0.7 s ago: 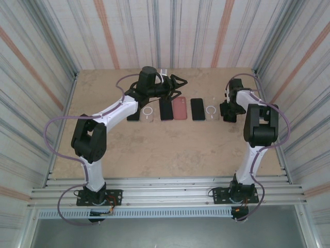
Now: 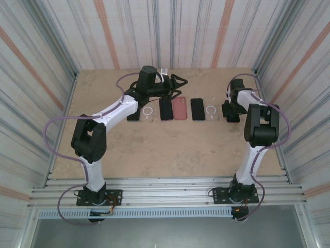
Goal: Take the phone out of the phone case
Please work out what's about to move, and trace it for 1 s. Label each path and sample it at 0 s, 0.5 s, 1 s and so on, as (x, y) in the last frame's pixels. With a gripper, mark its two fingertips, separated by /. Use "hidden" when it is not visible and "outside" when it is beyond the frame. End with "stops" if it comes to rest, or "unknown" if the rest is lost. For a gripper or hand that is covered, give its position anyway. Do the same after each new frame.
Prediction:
robot's left gripper: (181, 92)/(186, 82) (161, 91)/(171, 85) (120, 115)/(135, 115)
robot's right gripper: (226, 115)/(240, 113) (219, 101)/(235, 102) (222, 112)/(238, 114)

